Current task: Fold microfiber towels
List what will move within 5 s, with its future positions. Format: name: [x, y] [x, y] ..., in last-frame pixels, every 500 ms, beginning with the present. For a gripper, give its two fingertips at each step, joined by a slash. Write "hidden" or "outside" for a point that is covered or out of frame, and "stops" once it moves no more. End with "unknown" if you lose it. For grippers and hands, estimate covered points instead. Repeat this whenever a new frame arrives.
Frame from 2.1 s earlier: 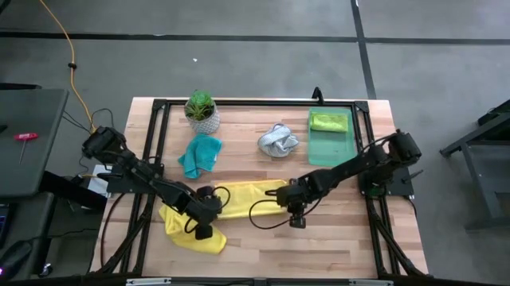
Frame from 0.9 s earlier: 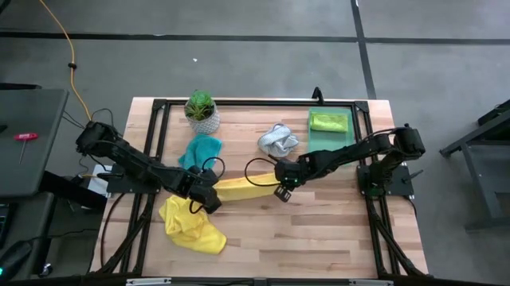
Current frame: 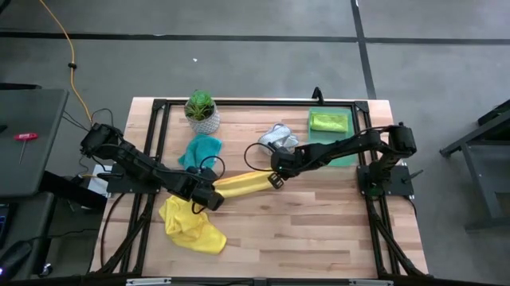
yellow microfiber towel: [242, 184] [242, 183] [242, 182] [242, 182] [242, 182] [242, 182] [242, 182] [242, 184] [246, 185] [252, 187] [259, 189]
robot's left gripper: [212, 186]/[213, 187] [207, 183]/[209, 184] [202, 174]/[207, 180] [198, 185]/[206, 191] [197, 192]/[205, 196] [197, 189]/[206, 194] [202, 193]/[210, 197] [202, 192]/[210, 197] [205, 193]/[212, 199] [229, 186]/[232, 194] [232, 190]/[232, 190]
robot's right gripper: [279, 172]/[279, 172] [275, 166]/[281, 161] [273, 164]/[278, 157] [284, 179]/[289, 174] [275, 183]/[282, 179] [269, 181]/[278, 176] [265, 181]/[275, 178] [269, 183]/[273, 182] [291, 186]/[291, 186] stops

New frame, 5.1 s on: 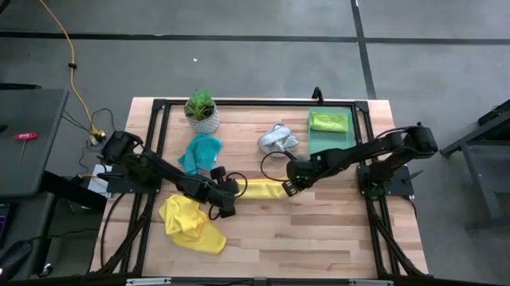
yellow microfiber towel: [260, 189] [256, 189] [253, 189] [251, 189] stops
robot's left gripper: [234, 191]/[234, 191] [235, 192]/[235, 192] [237, 192]/[237, 192] [229, 186]/[229, 186] [231, 192]/[231, 192] [234, 192]/[234, 192] [235, 191]/[235, 191] [234, 191]/[234, 191] [239, 181]/[239, 181] [243, 187]/[243, 187] [237, 186]/[237, 186]
robot's right gripper: [294, 186]/[294, 186] [276, 186]/[276, 186] [260, 186]/[260, 186] [258, 187]/[258, 187] [255, 187]/[255, 187] [247, 188]/[247, 188] [241, 188]/[245, 187] [247, 183]/[251, 178] [260, 186]/[264, 179] [268, 186]/[272, 178] [277, 180]/[284, 174]

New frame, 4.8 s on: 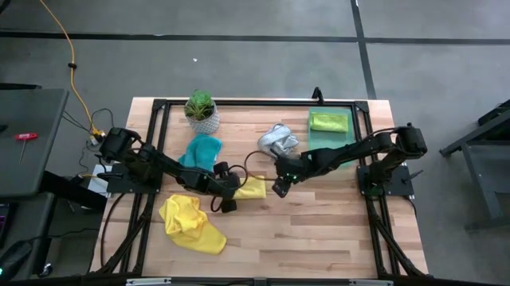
yellow microfiber towel: [248, 188] [247, 187] [247, 187] [247, 187] [248, 187] [271, 164] [313, 133] [312, 132] [316, 132] [325, 133] [330, 135]
robot's left gripper: [237, 187]/[237, 187] [237, 186]/[237, 186] [237, 186]/[237, 186] [237, 186]/[237, 186] [237, 186]/[237, 186] [231, 151]/[231, 151] stops
robot's right gripper: [275, 183]/[281, 176] [278, 186]/[285, 183] [266, 188]/[273, 186] [250, 188]/[259, 187] [254, 188]/[257, 187] [279, 163]/[279, 162] [321, 134]/[321, 134] [312, 132]/[312, 132] [323, 134]/[323, 134] [334, 136]/[334, 136] [337, 138]/[337, 138]

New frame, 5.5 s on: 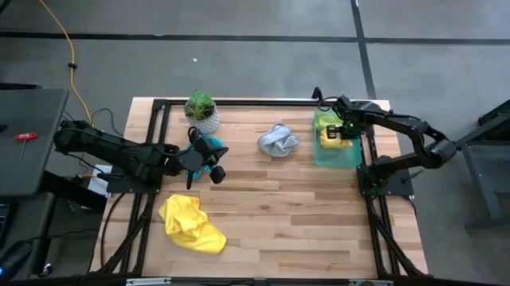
robot's right gripper: [344, 139]/[345, 139] [336, 140]/[337, 140] [340, 140]/[346, 139] [339, 129]/[348, 128] [336, 140]/[336, 140] [324, 142]/[324, 142] [319, 141]/[319, 141] [320, 127]/[320, 127] [289, 125]/[291, 125] [288, 143]/[294, 139] [285, 145]/[291, 142]

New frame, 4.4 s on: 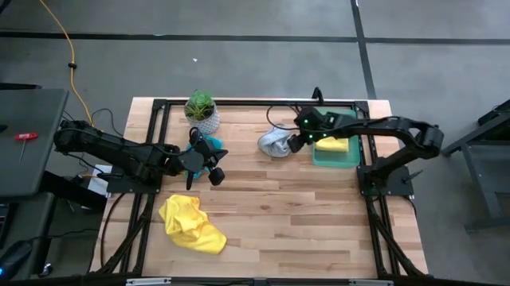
grey microfiber towel: [278, 141] [278, 141] [278, 144] [271, 166] [265, 188] [265, 185] [271, 161] [268, 154] [259, 174] [260, 186] [259, 187]
robot's left gripper: [228, 152]/[228, 152] [228, 152]/[228, 152] [227, 150]/[227, 150] [228, 151]/[228, 151] [228, 152]/[228, 152] [228, 152]/[228, 152] [228, 153]/[228, 153] [228, 153]/[228, 153] [226, 153]/[226, 153] [231, 156]/[232, 157] [236, 150]/[238, 159]
robot's right gripper: [289, 144]/[294, 140] [285, 145]/[291, 141] [278, 142]/[278, 142] [277, 195]/[277, 195] [292, 212]/[292, 212] [263, 181]/[263, 181] [275, 115]/[275, 115] [264, 118]/[264, 118] [281, 193]/[281, 193] [291, 211]/[291, 211] [288, 210]/[288, 210]

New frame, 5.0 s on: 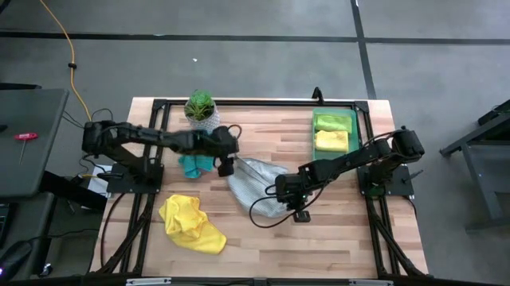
grey microfiber towel: [259, 187] [259, 187] [259, 187] [259, 187] [259, 187] [259, 187] [255, 178] [243, 159] [238, 143] [249, 149] [256, 167]
robot's left gripper: [236, 150]/[238, 159] [235, 145]/[231, 154] [238, 145]/[233, 153] [237, 150]/[233, 155] [236, 150]/[234, 153] [236, 154]/[235, 155] [229, 144]/[229, 144] [221, 124]/[221, 124] [233, 113]/[233, 113] [245, 93]/[245, 93] [234, 185]/[234, 185]
robot's right gripper: [288, 210]/[288, 210] [288, 210]/[288, 210] [288, 210]/[288, 210] [287, 208]/[287, 208] [287, 208]/[287, 208] [287, 208]/[287, 208] [286, 190]/[286, 189] [283, 182]/[284, 171] [286, 166]/[287, 154] [292, 152]/[296, 139] [293, 152]/[297, 140]

